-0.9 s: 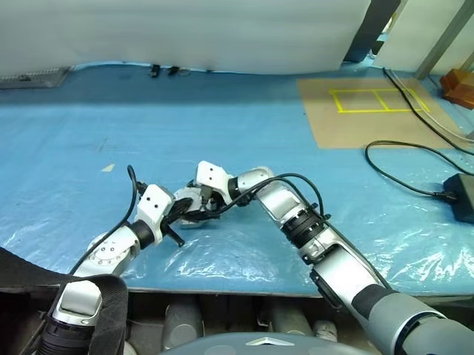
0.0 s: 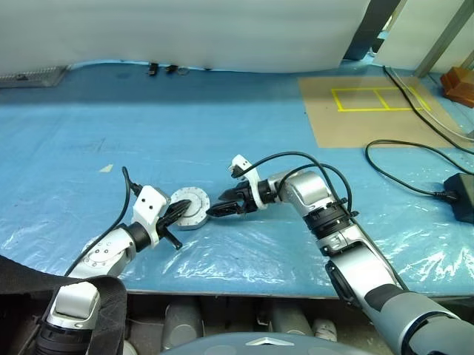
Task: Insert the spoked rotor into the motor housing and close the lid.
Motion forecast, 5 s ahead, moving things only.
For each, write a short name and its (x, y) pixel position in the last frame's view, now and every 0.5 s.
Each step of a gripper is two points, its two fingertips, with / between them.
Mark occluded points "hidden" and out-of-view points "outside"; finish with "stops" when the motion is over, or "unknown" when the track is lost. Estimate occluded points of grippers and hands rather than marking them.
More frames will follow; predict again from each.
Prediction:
round silver motor housing with lid: (190, 208) (188, 208) (186, 209) (188, 212) (186, 212) (184, 214) (175, 190) (167, 164) (162, 151) (156, 154) (158, 153)
left gripper: (191, 200)/(183, 214) (187, 201)/(180, 214) (185, 198)/(178, 213) (186, 200)/(178, 214) (185, 200)/(178, 214) (181, 197)/(175, 213) (152, 181)/(147, 192) (155, 172)/(152, 183) (162, 159)/(161, 171) (167, 149)/(164, 164) (165, 146)/(163, 162)
right gripper: (206, 212)/(218, 197) (187, 201)/(192, 202) (198, 195)/(201, 199) (201, 206)/(205, 208) (196, 206)/(200, 209) (197, 205)/(200, 209) (192, 182)/(195, 188) (187, 159)/(189, 168) (183, 148)/(185, 158) (178, 151)/(181, 161) (179, 149)/(182, 159)

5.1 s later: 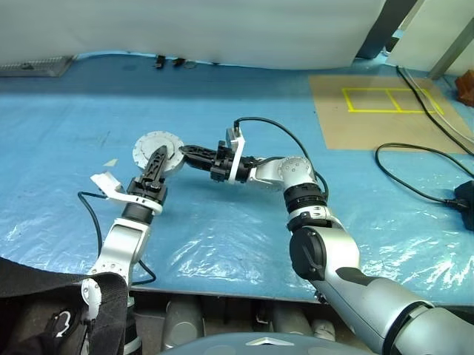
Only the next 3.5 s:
round silver motor housing with lid: (159, 153) (135, 157) (100, 160) (96, 160) (93, 163) (92, 164) (90, 166) (87, 167)
left gripper: (164, 146)/(163, 161) (139, 149)/(139, 163) (103, 151)/(104, 163) (88, 150)/(95, 167) (61, 157)/(81, 180) (91, 153)/(113, 178) (132, 153)/(157, 173) (173, 153)/(201, 168)
right gripper: (179, 149)/(182, 159) (178, 141)/(186, 157) (176, 148)/(186, 160) (175, 150)/(186, 160) (171, 149)/(183, 159) (186, 158)/(196, 157) (208, 166)/(220, 156) (230, 174)/(244, 155)

